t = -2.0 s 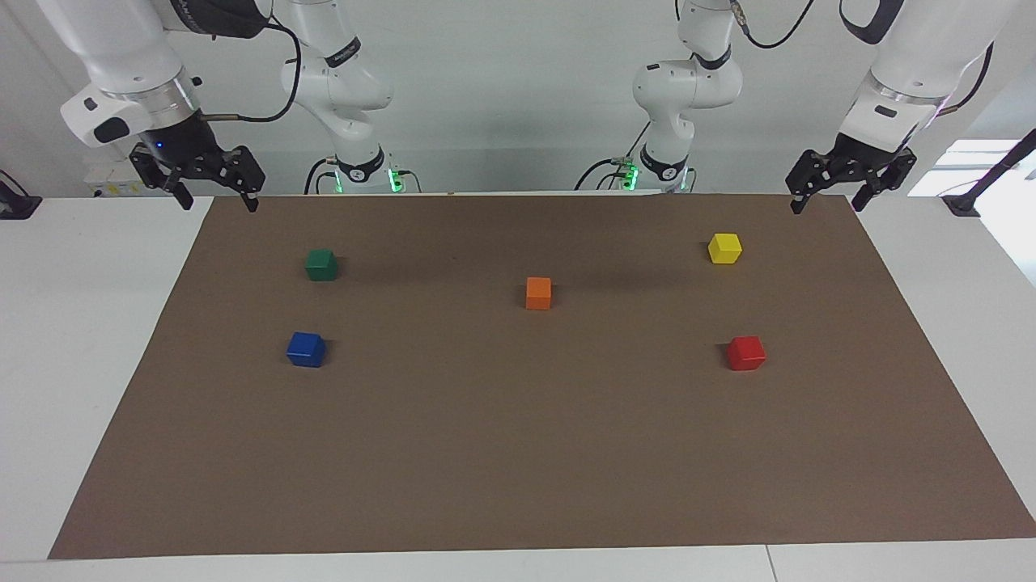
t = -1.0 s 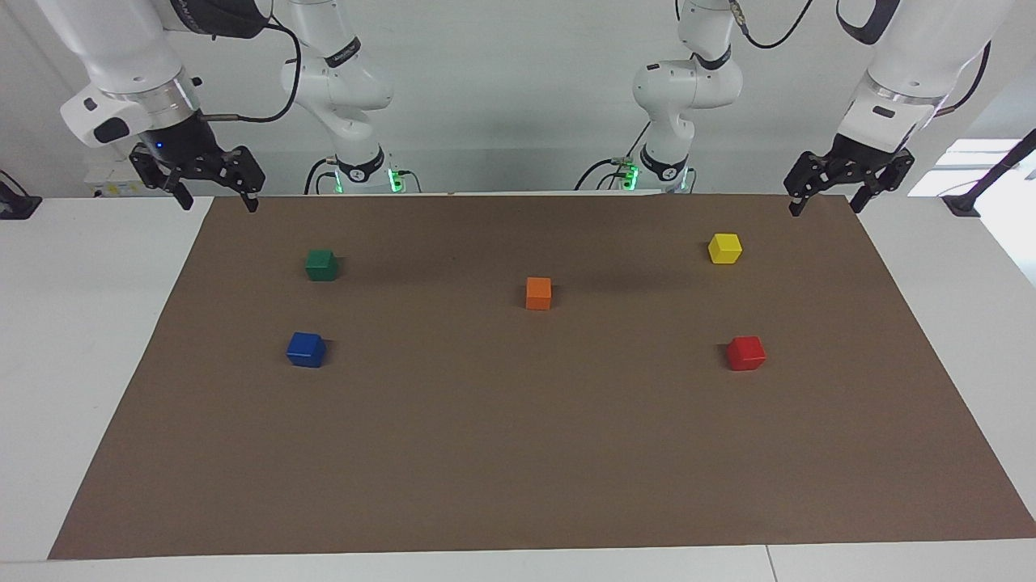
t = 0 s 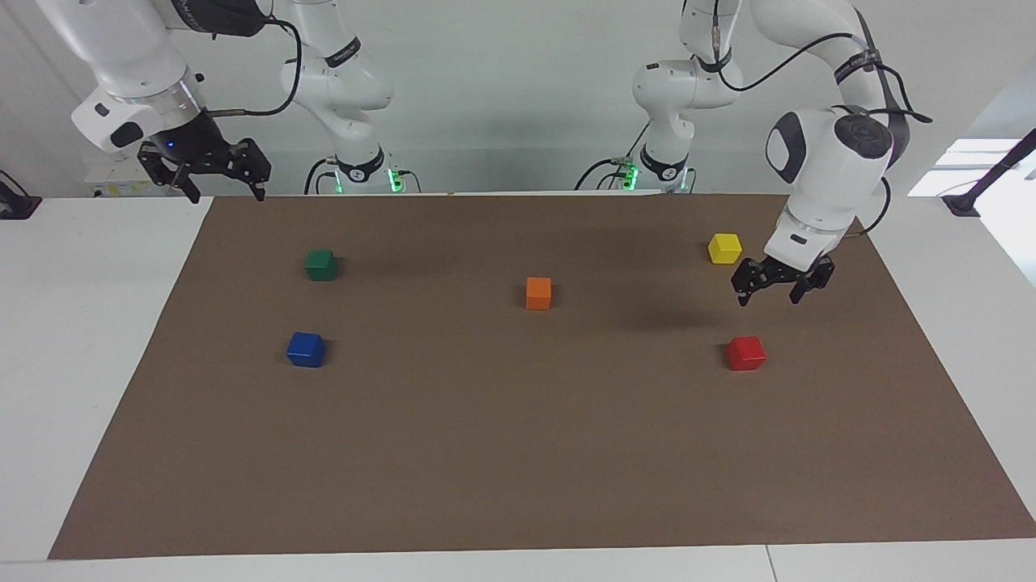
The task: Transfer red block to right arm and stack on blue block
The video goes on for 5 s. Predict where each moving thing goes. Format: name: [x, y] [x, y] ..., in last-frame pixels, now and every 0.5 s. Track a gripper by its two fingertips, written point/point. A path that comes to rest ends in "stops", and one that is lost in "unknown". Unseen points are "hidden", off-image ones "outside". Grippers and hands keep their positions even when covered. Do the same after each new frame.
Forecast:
red block: [745, 352] [745, 352] [745, 352] [742, 354] [736, 343] [698, 235] [616, 183] [566, 205] [527, 228] [511, 250] [497, 255]
robot's left gripper: [744, 303]/[792, 301] [736, 339]/[782, 336] [726, 345]/[770, 342] [723, 351]/[751, 349] [719, 341]/[736, 334] [683, 232]/[694, 218] [610, 196]/[607, 172] [559, 226]/[541, 201] [531, 248]/[513, 224] [515, 269]/[498, 246] [496, 272]/[482, 249]
robot's right gripper: [199, 198]/[259, 195] [215, 211]/[255, 179] [268, 251]/[276, 206] [325, 279]/[300, 236] [436, 275]/[401, 247] [486, 258]/[457, 238] [498, 255]/[469, 235] [501, 259]/[473, 239] [502, 263]/[475, 243] [507, 264]/[482, 244] [510, 266]/[486, 246]

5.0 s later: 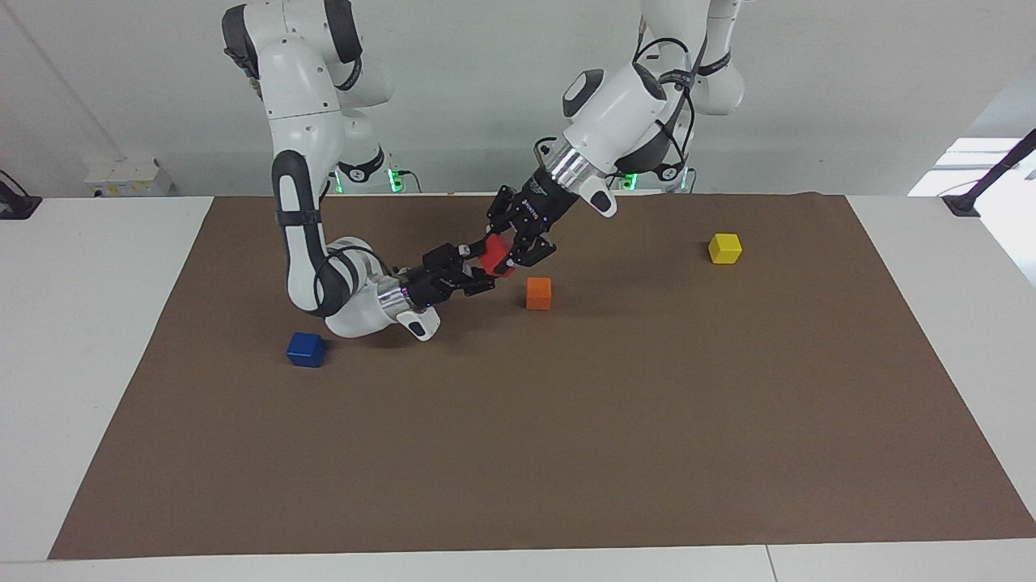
red block: [497, 255] [494, 255] [494, 257] [494, 257] [494, 256] [496, 256] [501, 257] [510, 246] [513, 211] [438, 227] [314, 271]
robot's left gripper: [496, 272]/[482, 249] [490, 269]/[478, 247] [491, 270]/[480, 248] [491, 270]/[480, 248] [493, 271]/[481, 246] [497, 273]/[480, 236] [527, 256]/[508, 218] [577, 244]/[564, 205] [687, 249]/[679, 215] [752, 253]/[754, 224] [771, 240]/[796, 217]
robot's right gripper: [509, 266]/[486, 246] [514, 267]/[492, 248] [513, 265]/[499, 251] [513, 265]/[499, 251] [514, 265]/[501, 252] [516, 266]/[505, 253] [521, 268]/[511, 256] [526, 263]/[518, 253] [531, 230]/[536, 225] [449, 237]/[470, 240] [299, 285]/[328, 287]

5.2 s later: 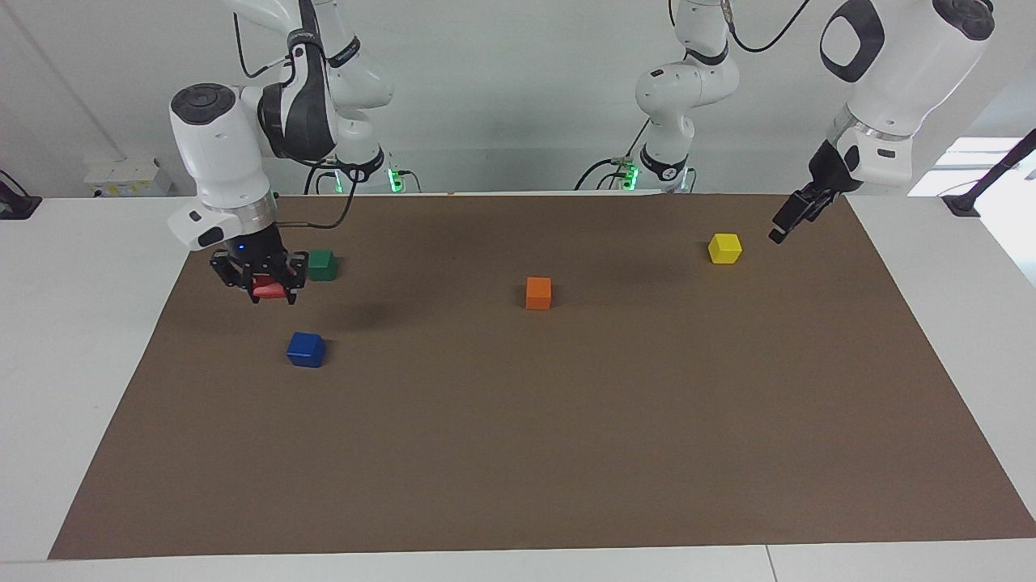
red block: [267, 285] [255, 315] [272, 324] [281, 327] [282, 334] [282, 340] [285, 343] [292, 344] stops
robot's left gripper: [777, 238]/[808, 217] [776, 235]/[814, 215] [766, 213]/[815, 202] [768, 219]/[818, 210] stops
robot's right gripper: [256, 301]/[288, 302] [237, 332]/[272, 332] [258, 339]/[290, 340] [270, 343]/[299, 344] [269, 351]/[298, 352] [272, 357]/[300, 358] [273, 359]/[301, 362] [285, 360]/[312, 363] [285, 359]/[312, 362] stops

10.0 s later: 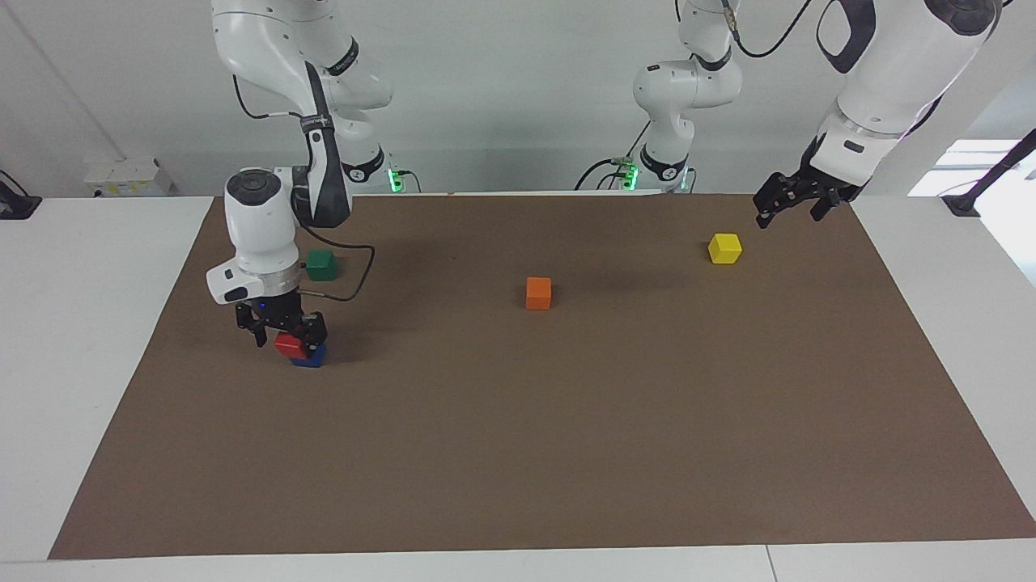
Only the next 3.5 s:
robot's right gripper: [263, 345]/[308, 355] [249, 309]/[298, 317] [232, 264]/[286, 268] [218, 225]/[276, 225] [207, 224]/[266, 223] [217, 228]/[274, 226] [216, 229]/[273, 228] unknown

